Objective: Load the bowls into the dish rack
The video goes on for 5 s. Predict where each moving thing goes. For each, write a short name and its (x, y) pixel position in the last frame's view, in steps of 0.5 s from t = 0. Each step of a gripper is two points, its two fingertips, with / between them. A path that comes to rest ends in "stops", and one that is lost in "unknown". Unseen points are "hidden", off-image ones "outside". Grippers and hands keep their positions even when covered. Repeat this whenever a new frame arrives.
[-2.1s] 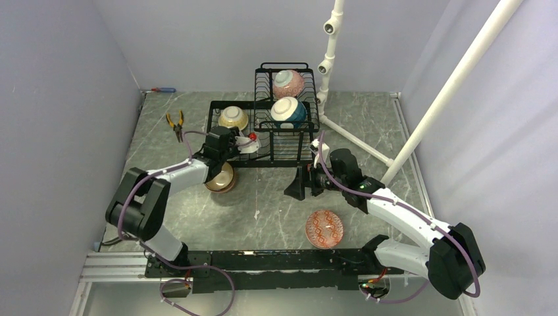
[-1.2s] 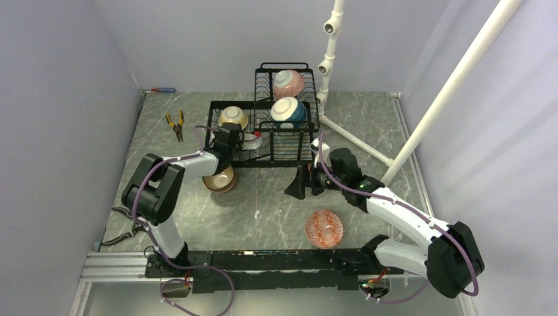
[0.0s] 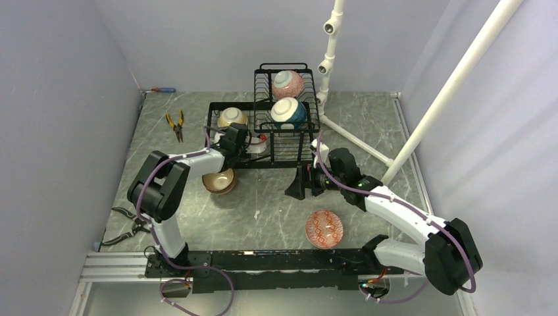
robot's left gripper: (224, 129)/(227, 148) (222, 125)/(226, 147) (218, 126)/(223, 148) (204, 122)/(216, 143) (179, 136)/(202, 151) (196, 175)/(222, 174) (211, 185)/(233, 183) (221, 181)/(235, 181) (229, 177)/(231, 177) (225, 176)/(225, 176) (235, 164)/(235, 164)

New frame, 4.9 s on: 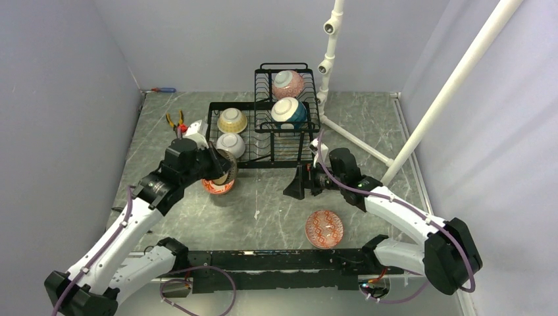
dark bowl with tan interior: (221, 168) (249, 178) (266, 175) (268, 172) (268, 172) (268, 173) (277, 178) (281, 182) (277, 184) stops
robot's left gripper: (233, 163)/(233, 163) (259, 174)/(259, 174) (274, 169)/(274, 169) (276, 166)/(276, 166) (276, 165)/(276, 165) (274, 166)/(275, 165) (264, 174)/(277, 166) (242, 186)/(261, 177) (261, 191)/(271, 189) (268, 189)/(271, 190) (268, 188)/(268, 188)
robot's right gripper: (284, 191)/(299, 185) (281, 188)/(295, 181) (269, 193)/(285, 186) (266, 179)/(284, 172) (265, 177)/(280, 170) (265, 177)/(280, 170) (272, 182)/(288, 177) (284, 185)/(297, 181) (281, 188)/(289, 182) (280, 185)/(286, 179) (278, 185)/(285, 178)

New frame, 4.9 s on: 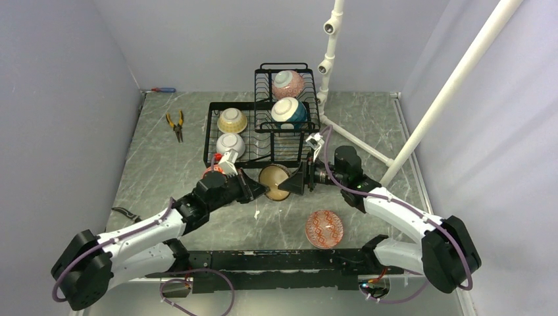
dark bowl with tan interior: (275, 182) (276, 194) (274, 202) (274, 197) (278, 192) (281, 193) (282, 194) (282, 196) (282, 196) (278, 196) (265, 193)
robot's left gripper: (268, 188)/(268, 188) (262, 194)/(263, 194) (258, 202)/(259, 202) (258, 197)/(258, 197) (263, 192)/(264, 193) (259, 191)/(279, 190) (277, 192)/(287, 193) (272, 195)/(282, 197) (272, 200)/(281, 201) (271, 200)/(279, 201) (254, 200)/(266, 197)
robot's right gripper: (278, 185)/(285, 179) (278, 178)/(292, 171) (277, 183)/(293, 176) (276, 186)/(295, 175) (285, 189)/(287, 188) (288, 192)/(290, 190) (283, 192)/(285, 191) (282, 193)/(284, 191) (283, 193)/(285, 192) (280, 195)/(285, 191) (272, 186)/(286, 177)

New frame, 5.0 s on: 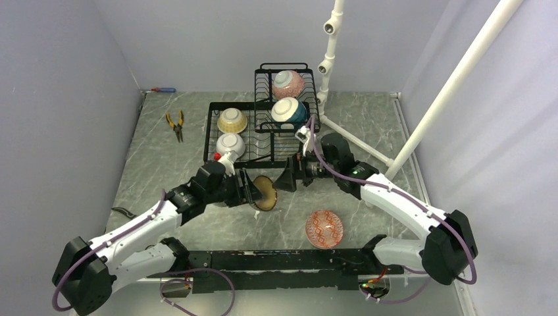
white bowl: (230, 146) (230, 146) (230, 146) (239, 143) (250, 140) (255, 137) stops
dark bowl with tan interior: (263, 193) (245, 165) (235, 143) (231, 141) (228, 143) (226, 146) (224, 147) (222, 147) (221, 148) (223, 152) (247, 176)
robot's left gripper: (252, 199)/(264, 196) (233, 167)/(245, 162) (223, 145)/(237, 145) (216, 130)/(230, 138) (232, 126)/(232, 126) (223, 123)/(226, 126) (226, 150)/(240, 153) (230, 157)/(241, 159) (234, 150)/(235, 150) (237, 157)/(238, 157) (255, 191)/(256, 192)
robot's right gripper: (273, 185)/(286, 177) (282, 180)/(294, 175) (289, 178)/(301, 173) (293, 176)/(304, 171) (296, 177)/(307, 172) (297, 180)/(309, 174) (297, 179)/(310, 174) (298, 180)/(311, 175) (298, 181)/(311, 176) (298, 180)/(311, 175) (296, 183)/(308, 179)

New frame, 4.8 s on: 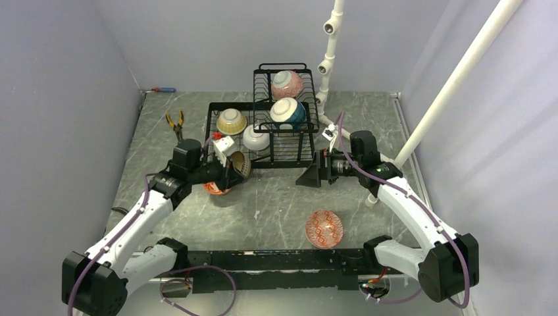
dark bowl with tan interior: (237, 167) (269, 196) (279, 195) (289, 193) (293, 192) (292, 190) (289, 189) (284, 187) (265, 198) (267, 211) (275, 213)
robot's left gripper: (246, 179)/(247, 179) (271, 210)/(271, 210) (287, 212)/(287, 213) (293, 213)/(293, 213) (294, 213)/(294, 214) (294, 199)/(293, 211) (287, 201)/(287, 212) (289, 206)/(289, 207) (261, 219)/(261, 220) (257, 233)/(256, 233) (268, 229)/(268, 230)
robot's right gripper: (296, 181)/(309, 177) (296, 190)/(307, 190) (295, 198)/(305, 204) (293, 196)/(301, 203) (292, 193)/(298, 200) (291, 191)/(298, 197) (291, 190)/(298, 196) (291, 184)/(301, 186) (300, 187)/(311, 172) (302, 217)/(299, 184) (291, 233)/(278, 207)

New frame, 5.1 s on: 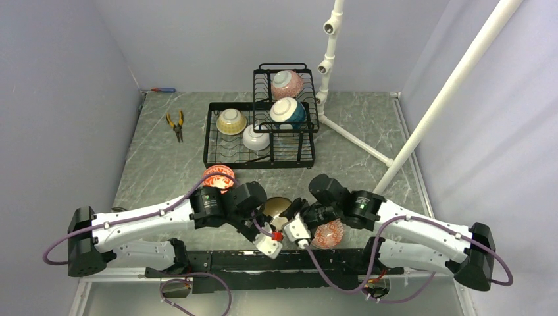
dark bowl with tan interior: (277, 212) (279, 208) (281, 203) (280, 201) (281, 203) (281, 205) (276, 201) (269, 196) (261, 190) (247, 177) (236, 161)
robot's left gripper: (268, 230)/(268, 231) (275, 222)/(268, 232) (269, 197)/(262, 223) (275, 195)/(268, 221) (285, 194)/(278, 217) (284, 199)/(278, 216) (279, 198)/(274, 216) (270, 193)/(270, 212) (260, 181)/(268, 197) (242, 174)/(256, 181) (228, 160)/(241, 158)
robot's right gripper: (288, 230)/(280, 216) (287, 231)/(286, 229) (288, 218)/(287, 216) (286, 220)/(285, 217) (287, 222)/(286, 220) (287, 222)/(285, 220) (292, 231)/(277, 202) (287, 212)/(283, 181) (291, 189)/(302, 159) (292, 179)/(308, 154) (291, 178)/(308, 153)

